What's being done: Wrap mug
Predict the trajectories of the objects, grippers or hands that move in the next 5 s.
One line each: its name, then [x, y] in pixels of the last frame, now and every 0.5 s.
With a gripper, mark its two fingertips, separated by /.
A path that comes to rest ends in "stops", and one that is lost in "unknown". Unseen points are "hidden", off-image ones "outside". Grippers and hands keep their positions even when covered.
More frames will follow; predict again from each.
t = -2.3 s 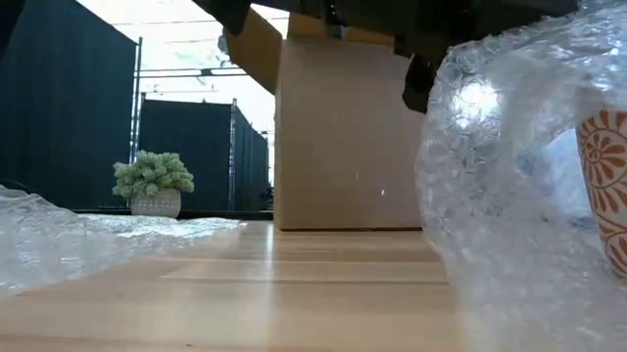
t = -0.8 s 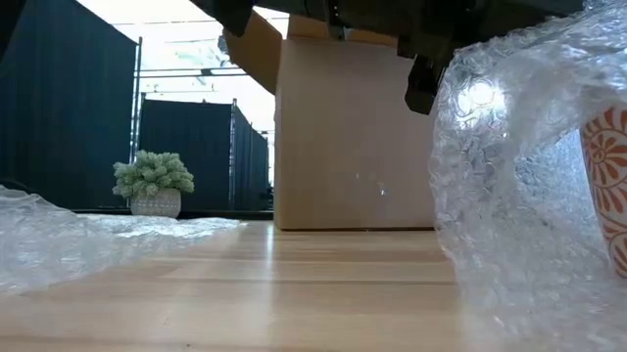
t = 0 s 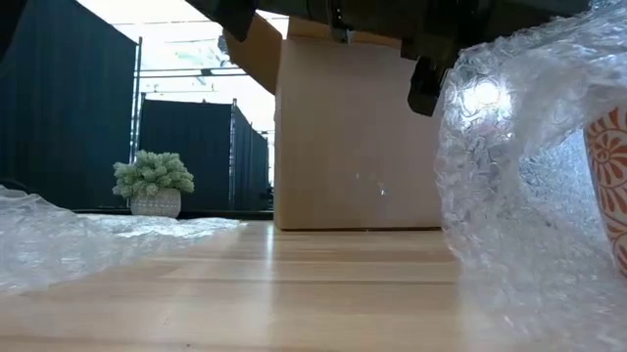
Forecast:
orange patterned mug: [623, 192] [623, 192] [622, 188] [623, 181] [625, 178] hidden hidden hidden hidden [623, 197] [623, 197]
clear bubble wrap sheet: [554, 179] [555, 179] [545, 174] [539, 165] [519, 161] [485, 152] [495, 149] [503, 151] [516, 157] [540, 167] [551, 172]
left gripper: [610, 68]/[617, 55] [611, 68]/[618, 55] [602, 51]/[609, 37] [591, 29]/[598, 16] outside outside outside outside outside [612, 55]/[620, 41] [610, 62]/[618, 48]

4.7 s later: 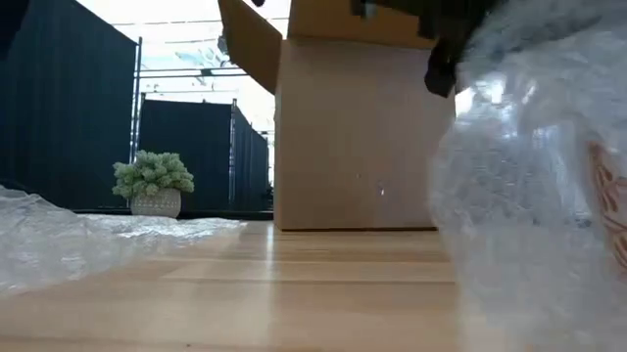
orange patterned mug: [623, 197] [623, 197] [623, 197] [623, 197] [623, 197] [623, 196] [623, 196] [623, 195] [623, 191] [623, 186] [623, 181]
clear bubble wrap sheet: [551, 171] [551, 172] [551, 172] [551, 172] [552, 172] [552, 172] [553, 173] [554, 173] [558, 174] [563, 175] [568, 176]

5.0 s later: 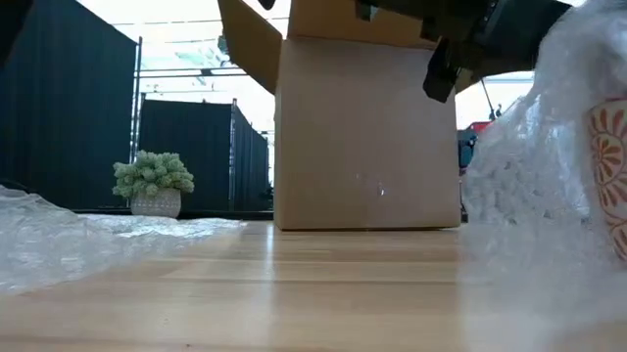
orange patterned mug: [623, 181] [623, 178] [623, 175] [618, 171] [611, 171] [607, 172] [605, 170] [609, 176] [619, 188] stops
clear bubble wrap sheet: [568, 176] [591, 152] [610, 132] [605, 129] [596, 129] [592, 131] [591, 129] [594, 134] [602, 145] [602, 143] [603, 139]
left gripper: [611, 64]/[623, 39] [582, 56]/[598, 23] [574, 39]/[593, 6] [596, 40]/[617, 9] [588, 51]/[614, 13] [576, 46]/[606, 8] [580, 49]/[608, 11] [585, 60]/[615, 20] [588, 70]/[622, 29] [586, 59]/[618, 22] [582, 29]/[609, 3]

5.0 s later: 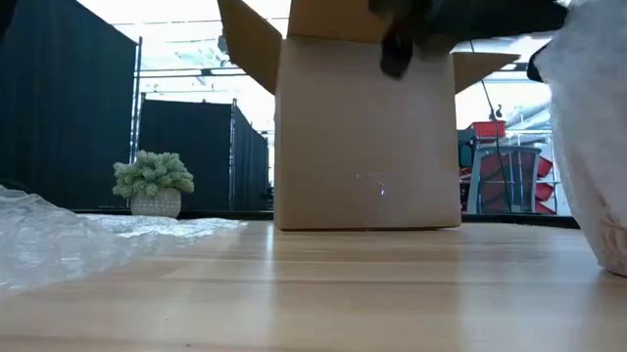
clear bubble wrap sheet: [603, 139] [605, 140] [607, 142] [607, 143] [607, 143] [609, 140] [613, 132] [613, 131] [612, 129] [611, 126] [609, 120]
left gripper: [582, 29]/[609, 3] [586, 48]/[615, 18] [589, 67]/[621, 32] [592, 78]/[625, 41] [592, 78]/[625, 41] [597, 61]/[625, 29] [609, 18]/[625, 0] [607, 78]/[625, 29] [607, 79]/[625, 30] [607, 82]/[625, 35] [604, 93]/[625, 52]

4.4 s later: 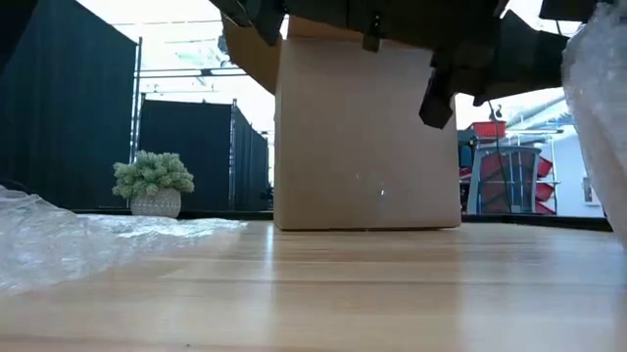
clear bubble wrap sheet: [611, 127] [609, 121] [607, 115] [606, 110] [606, 110] [607, 110] [611, 108] [612, 108] [612, 108] [607, 117] [608, 113]
left gripper: [607, 80]/[625, 31] [605, 91]/[625, 49] [602, 101]/[624, 66] [600, 110]/[623, 80] [601, 111]/[625, 82] [602, 110]/[625, 80] [607, 105]/[625, 70] [607, 104]/[625, 68] [607, 104]/[625, 68] [598, 135]/[619, 115] [602, 118]/[619, 100]

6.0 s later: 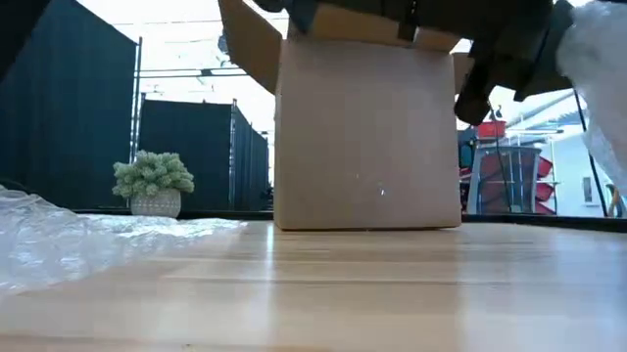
orange patterned mug: hidden [625, 159] [624, 177] [616, 198] [601, 197] [597, 200] [575, 200] [549, 199] [532, 198] stops
clear bubble wrap sheet: [609, 106] [599, 120] [598, 153] [594, 187] [577, 180] [574, 185] [560, 186] [544, 187] [534, 187] stops
left gripper: [609, 83]/[619, 70] [595, 90]/[613, 73] [598, 122]/[620, 97] [608, 130]/[625, 96] [599, 97]/[625, 61] [590, 113]/[625, 82] [573, 135]/[613, 112] [556, 159]/[596, 145] [546, 168]/[588, 158] [553, 163]/[593, 153] [558, 167]/[594, 158]

